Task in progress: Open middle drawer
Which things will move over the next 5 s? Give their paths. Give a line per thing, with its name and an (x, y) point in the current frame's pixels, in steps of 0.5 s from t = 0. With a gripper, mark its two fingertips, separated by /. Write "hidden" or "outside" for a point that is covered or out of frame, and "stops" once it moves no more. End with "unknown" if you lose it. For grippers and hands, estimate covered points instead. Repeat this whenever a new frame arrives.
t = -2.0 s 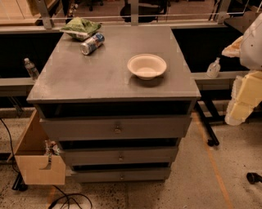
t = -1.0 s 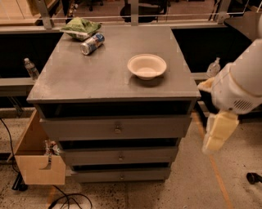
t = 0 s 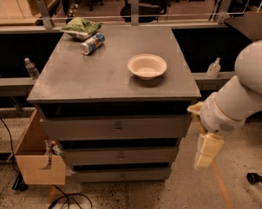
robot gripper: (188, 109)/(199, 168) (186, 133)/(198, 188) (183, 151)/(194, 205) (182, 151)/(193, 205) (177, 151)/(189, 203) (172, 152)/(184, 202) (166, 153)/(180, 199) (159, 150)/(173, 195) (154, 145)/(166, 189) (151, 142)/(162, 185) (151, 140)/(160, 182)

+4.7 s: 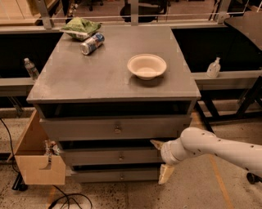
grey wooden drawer with knob: (120, 154) (120, 154) (120, 154) (120, 154) (120, 154) (120, 156) (119, 158) (119, 160) (119, 161) stops
robot gripper: (151, 141)/(160, 183) (150, 140)/(160, 182) (150, 139)/(159, 180) (150, 140)/(157, 177) (148, 143)/(153, 169) (148, 147)/(150, 160) (149, 150)/(150, 159) (151, 153)/(152, 162) (153, 156)/(154, 164) (155, 159)/(155, 167) (156, 164)/(157, 171)

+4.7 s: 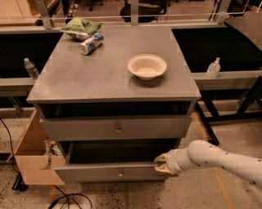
robot gripper: (155, 160)/(155, 168) (157, 166)/(157, 172) (159, 171)/(159, 176) (160, 175)/(160, 179) (158, 173)/(158, 177) (154, 164)/(154, 178) (150, 149)/(153, 181) (149, 145)/(152, 178) (149, 152)/(149, 162) (149, 152)/(149, 159) (149, 152)/(149, 157)

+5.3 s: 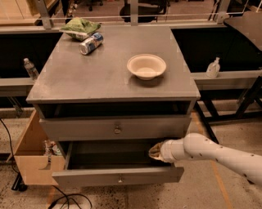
grey wooden drawer with knob: (119, 165) (119, 165) (119, 165) (119, 165) (119, 165) (119, 165) (119, 167) (119, 169) (119, 171) (119, 173) (119, 175)
robot gripper: (149, 152)/(149, 155) (147, 150)/(147, 153) (146, 150)/(146, 153) (145, 152)/(146, 155) (145, 157)/(145, 160) (147, 159)/(147, 163) (148, 163)/(149, 166) (151, 165)/(151, 169) (152, 168)/(152, 171) (155, 171)/(155, 175) (157, 174)/(157, 178)

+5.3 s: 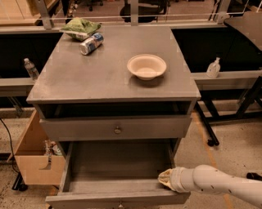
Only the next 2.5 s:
robot gripper: (159, 176)/(159, 180) (158, 175)/(157, 179) (157, 174)/(156, 179) (156, 172)/(155, 177) (155, 168)/(155, 171) (155, 163)/(155, 167)

